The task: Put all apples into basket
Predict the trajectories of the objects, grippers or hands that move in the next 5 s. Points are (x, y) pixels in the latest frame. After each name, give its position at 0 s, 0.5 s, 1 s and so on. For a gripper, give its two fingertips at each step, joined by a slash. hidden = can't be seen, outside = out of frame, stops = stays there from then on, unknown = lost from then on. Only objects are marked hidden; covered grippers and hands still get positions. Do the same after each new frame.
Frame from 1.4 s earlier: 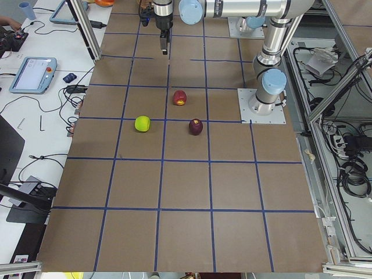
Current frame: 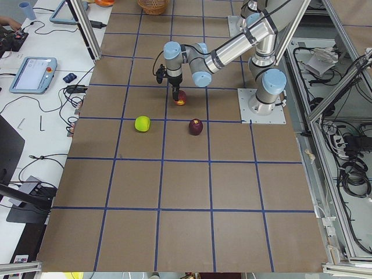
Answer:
red-yellow apple: (180, 98) (177, 81) (174, 64) (172, 50) (171, 52) hidden hidden hidden hidden (168, 52) (161, 32)
dark red apple: (196, 127) (196, 127) (196, 127) (196, 127) (196, 127) (196, 127) (196, 127) (196, 127) (196, 127) (196, 127) (188, 114)
robot's left gripper: (177, 101)/(178, 90) (176, 96)/(177, 88) (170, 66)/(172, 58) (170, 53)/(172, 45) (169, 54)/(171, 46) (166, 59)/(168, 47) (170, 89)/(172, 77) (181, 116)/(182, 102) (191, 130)/(191, 115) (196, 134)/(196, 120) (194, 131)/(195, 120)
robot's right gripper: outside outside outside outside outside (171, 12)/(171, 4) (171, 34)/(172, 26) (165, 50)/(167, 41) (165, 53)/(167, 43) (165, 57)/(167, 49) (158, 40)/(160, 34)

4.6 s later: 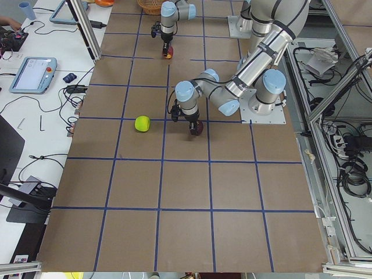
red-yellow apple: (168, 52) (159, 26) (152, 7) (151, 4) (151, 4) hidden hidden hidden (151, 4) stops
dark red apple: (196, 127) (185, 110) (175, 88) (170, 58) (171, 53) (171, 52) (170, 52) (170, 52) (170, 52) (169, 50) (167, 46)
green apple: (142, 124) (142, 124) (142, 124) (142, 124) (142, 124) (142, 124) (142, 124) (142, 124) (142, 124) (144, 119) (147, 111)
robot's left gripper: (196, 134)/(196, 121) (192, 128)/(192, 117) (172, 89)/(173, 79) (168, 59)/(169, 49) (170, 57)/(172, 48) (169, 56)/(170, 46) (164, 59)/(165, 48) (155, 86)/(157, 73) (145, 116)/(149, 103) (138, 128)/(143, 115) (141, 129)/(144, 117)
robot's right gripper: (165, 56)/(166, 49) (155, 32)/(157, 26) (149, 5)/outside (149, 1)/outside (150, 1)/outside (149, 2)/outside (151, 19)/(154, 12) (159, 40)/(164, 32) (166, 49)/(170, 40) (168, 56)/(172, 48) (168, 57)/(171, 50)

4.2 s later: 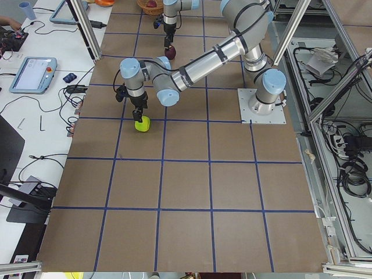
dark red apple: (170, 52) (168, 48) (166, 44) (164, 41) hidden hidden hidden hidden hidden hidden hidden
green apple: (142, 124) (145, 116) (148, 107) (152, 94) (162, 63) (167, 49) (169, 51) stops
robot's left gripper: (140, 123)/(145, 110) (139, 130)/(143, 117) (143, 124)/(146, 113) (151, 97)/(152, 86) (163, 62)/(162, 53) (169, 54)/(167, 45) (167, 55)/(166, 45) (159, 56)/(160, 46) (157, 59)/(161, 47) (162, 52)/(165, 41) (163, 53)/(166, 42)
robot's right gripper: (167, 52)/(171, 44) (168, 57)/(172, 49) (167, 56)/(170, 50) (157, 38)/(160, 32) (150, 10)/(151, 4) outside outside outside (151, 3)/outside (157, 27)/(159, 18) (164, 45)/(167, 36)

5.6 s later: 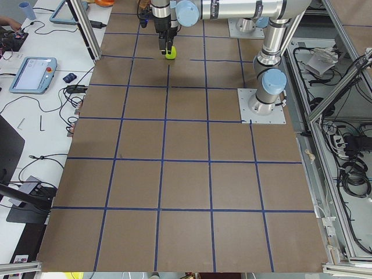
robot's right gripper: (169, 54)/(170, 45) (169, 58)/(170, 49) (165, 54)/(166, 47) (154, 25)/(157, 18) (151, 0)/outside outside outside outside outside outside outside

